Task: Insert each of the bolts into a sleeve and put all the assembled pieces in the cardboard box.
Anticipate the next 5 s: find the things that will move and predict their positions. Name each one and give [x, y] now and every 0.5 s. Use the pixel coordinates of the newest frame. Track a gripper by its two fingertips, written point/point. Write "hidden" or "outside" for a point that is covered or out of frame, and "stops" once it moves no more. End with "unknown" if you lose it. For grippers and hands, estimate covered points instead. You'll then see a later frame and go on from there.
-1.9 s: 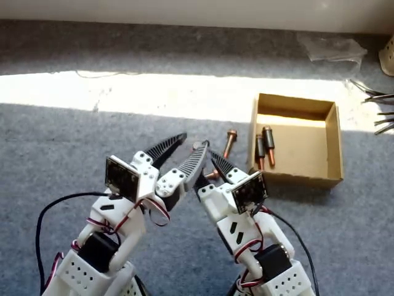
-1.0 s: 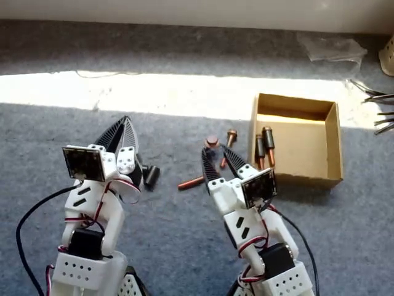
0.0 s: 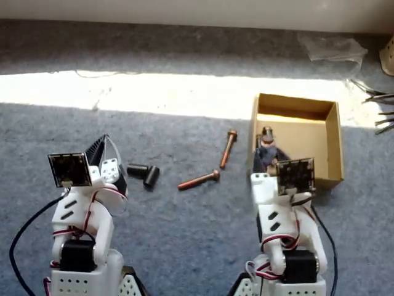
copper bolt: [267, 152] [279, 141] [287, 133] [284, 137] [281, 141] stops
black sleeve: [267, 153] hidden hidden hidden hidden [278, 136] stops
left gripper: [105, 135]/[108, 136] [94, 139]/[97, 139] [86, 142]/[89, 142] [86, 142]/[89, 142] [86, 142]/[89, 142] [87, 145]/[90, 145] [88, 150]/[91, 150] [89, 155]/[92, 155] [77, 158]/[80, 158] [68, 160]/[71, 160] [66, 160]/[69, 160]
right gripper: [258, 149]/[276, 148] [270, 139]/[287, 138] [280, 131]/[296, 130] [277, 132]/[293, 132] [274, 134]/[290, 134] [258, 136]/[274, 135] [223, 137]/[237, 134] [187, 139]/[201, 133] [177, 149]/[190, 143] [168, 158]/[180, 152] [159, 163]/[172, 159]

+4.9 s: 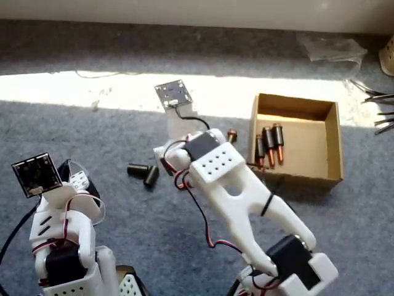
black sleeve: [152, 177] [152, 177] [152, 177] [152, 177] [153, 178] [159, 181] [160, 182] [160, 182] [160, 182] [159, 181] [162, 170]
left gripper: [67, 160]/[70, 160] [64, 161]/[67, 161] [55, 163]/[58, 163] [53, 163]/[56, 163] [54, 163]/[57, 163] [54, 163]/[57, 163] [54, 163]/[57, 163] [54, 162]/[58, 162] [55, 162]/[58, 162] [55, 162]/[58, 162] [58, 161]/[61, 161]
right gripper: [161, 162]/[174, 157] [149, 167]/[164, 167] [144, 172]/[161, 176] [141, 174]/[159, 179] [144, 175]/[162, 180] [150, 179]/[167, 185] [151, 179]/[169, 186] [152, 179]/[168, 186] [153, 180]/[167, 185] [152, 180]/[165, 182] [156, 171]/[169, 169]

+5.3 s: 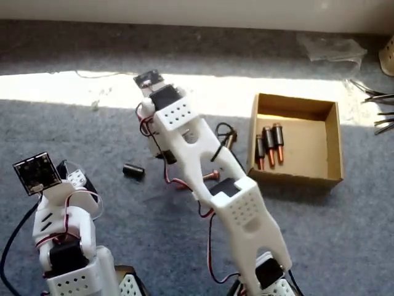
black sleeve: [169, 155] hidden hidden [236, 149] [239, 163] [245, 169] [252, 175] [257, 179] [259, 179] [259, 179] [263, 180]
left gripper: [63, 161]/[67, 161] [78, 157]/[81, 157] [93, 154]/[96, 154] [100, 155]/[103, 156] [119, 162]/[123, 163] [126, 164]/[131, 166] [151, 164]/[155, 168] [177, 162]/[182, 168] [199, 165]/[207, 177] [202, 171]/[210, 189] [206, 171]/[216, 187]
right gripper: [163, 157]/[175, 153] [170, 118]/[185, 112] [217, 111]/[234, 107] [225, 151]/[243, 146] [230, 163]/[247, 158] [236, 167]/[253, 164] [243, 173]/[260, 171] [249, 176]/[266, 175] [250, 176]/[267, 176] [250, 176]/[267, 176] [254, 177]/[272, 176]

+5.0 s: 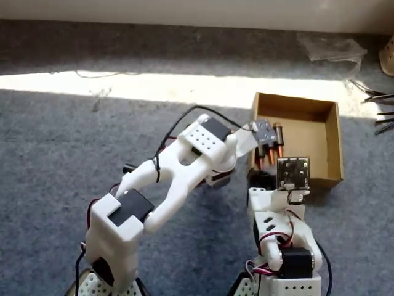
copper bolt: [199, 180] [199, 180] [199, 180] [199, 180] [199, 179] hidden hidden [152, 117] hidden [139, 107] [133, 112]
black sleeve: [263, 180] [263, 180] [263, 180] [263, 180] [263, 180] [260, 181] [258, 178] [246, 173] [224, 169] [199, 166] [187, 168]
left gripper: [206, 171]/[216, 187] [203, 170]/[213, 184] [204, 171]/[212, 185] [205, 172]/[212, 185] [207, 173]/[211, 181] [205, 159]/[210, 166] [184, 135]/[190, 141] [162, 108]/[168, 113] [151, 96]/[160, 99] [139, 94]/[150, 97] [124, 101]/[139, 102]
right gripper: [254, 177]/[272, 176] [254, 177]/[272, 176] [254, 177]/[272, 176] [254, 177]/[272, 176] [254, 177]/[272, 176] [251, 177]/[269, 177] [249, 176]/[267, 175] [237, 170]/[254, 168] [216, 166]/[233, 164] [191, 163]/[209, 160] [178, 166]/[196, 161]

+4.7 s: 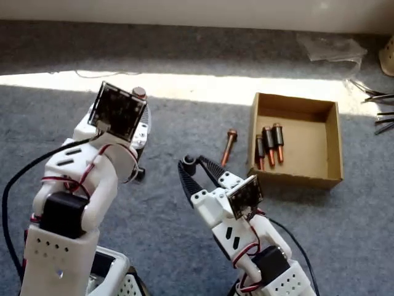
copper bolt: [139, 107] [129, 115] [133, 119] [171, 132] [187, 138] [188, 139] [191, 141] [195, 143] [195, 146] [196, 152] [196, 156]
black sleeve: [189, 165] [185, 170] [196, 163] [197, 163] [197, 164] [198, 164] [198, 164] [198, 165] [198, 165] hidden hidden
left gripper: [132, 96]/[145, 99] [118, 105]/[135, 104] [116, 109]/[133, 103] [157, 120]/[173, 116] [175, 126]/[191, 126] [177, 127]/[193, 127] [181, 129]/[197, 129] [185, 130]/[201, 131] [186, 133]/[202, 134] [188, 139]/[203, 141] [189, 141]/[205, 145]
right gripper: [181, 162]/[199, 158] [177, 168]/[195, 163] [188, 160]/[206, 157] stops

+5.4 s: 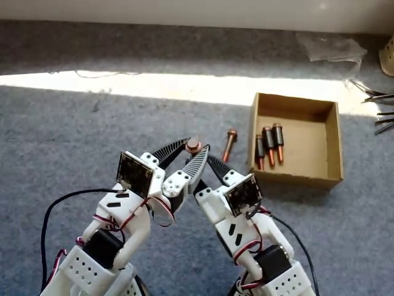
copper bolt: [196, 158] [196, 166] [218, 165] [239, 163] [260, 161] [285, 138] [295, 129] [293, 135] [291, 139] [292, 141] [290, 142]
black sleeve: hidden hidden hidden hidden [260, 162] [283, 141] hidden hidden [292, 133] [293, 136] [291, 136]
left gripper: [190, 139]/[208, 146] [180, 133]/[215, 149] [155, 138]/[179, 148] [129, 142]/[143, 148] [104, 147]/[107, 147] [108, 145]/[111, 145] stops
right gripper: [190, 162]/[207, 157] [190, 162]/[207, 157] [210, 162]/[228, 158] [231, 161]/[249, 158] [251, 160]/[270, 159] [275, 135]/[294, 135] [287, 125]/[303, 126] [287, 129]/[302, 130] [285, 133]/[299, 134] stops

